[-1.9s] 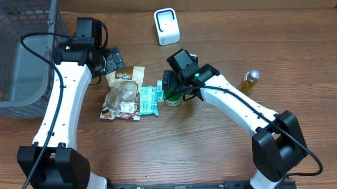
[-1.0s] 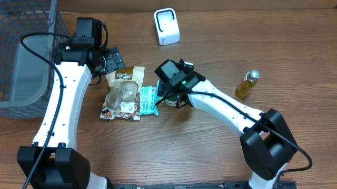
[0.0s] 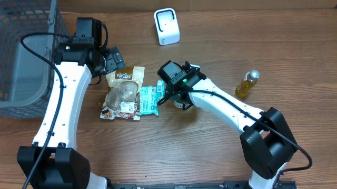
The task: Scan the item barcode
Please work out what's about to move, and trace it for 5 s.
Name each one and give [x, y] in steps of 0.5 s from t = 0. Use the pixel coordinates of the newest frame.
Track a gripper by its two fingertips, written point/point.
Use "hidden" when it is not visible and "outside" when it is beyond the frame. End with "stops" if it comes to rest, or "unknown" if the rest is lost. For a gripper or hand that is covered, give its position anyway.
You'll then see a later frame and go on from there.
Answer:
white jar with green lid: [181, 99] [181, 99] [181, 100] [181, 100] [184, 106] [186, 112] stops
robot's right gripper: [175, 92]/[199, 97] [174, 88]/[195, 93] [174, 89]/[194, 94] [177, 93]/[192, 96] [180, 99]/[194, 102] [181, 107]/[196, 110] [179, 109]/[198, 113] [177, 110]/[196, 114] [177, 109]/[196, 113] [178, 110]/[193, 113] [178, 110]/[192, 113]

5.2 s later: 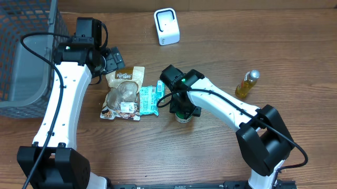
robot's right gripper: [178, 111]/[192, 113] [177, 110]/[192, 113] [176, 111]/[191, 113] [173, 111]/[188, 113] [173, 111]/[188, 113] [168, 110]/[192, 113] [168, 112]/[192, 115] [170, 113]/[191, 115] [170, 110]/[190, 113] [173, 111]/[191, 112] [179, 111]/[196, 112]

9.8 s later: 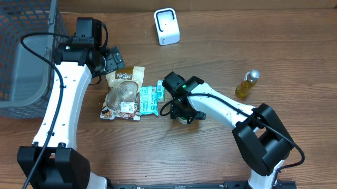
white jar with green lid: [185, 115] [185, 115] [185, 115] [186, 114] [187, 112] [188, 111] [184, 120] [181, 128] [178, 131] [175, 133] [175, 133]
robot's right gripper: [178, 115]/[198, 116] [178, 115]/[198, 116] [178, 114]/[198, 115] [179, 114]/[196, 115] [180, 115]/[195, 116] [182, 110]/[197, 112] [177, 120]/[192, 125] [174, 127]/[189, 133] [167, 130]/[182, 137] stops

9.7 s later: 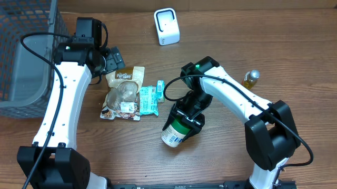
white jar with green lid: [175, 133] [175, 133] [175, 133] [175, 133] [176, 133] [177, 124] [181, 103] [186, 87] hidden [165, 2] [164, 5]
robot's right gripper: [167, 132]/[182, 140] [167, 132]/[182, 140] [167, 132]/[182, 140] [167, 132]/[182, 140] [167, 131]/[182, 140] [170, 125]/[184, 132] [170, 103]/[184, 105] [181, 58]/[196, 59] [171, 26]/[186, 26] [164, 7]/[178, 7] [161, 6]/[174, 4]

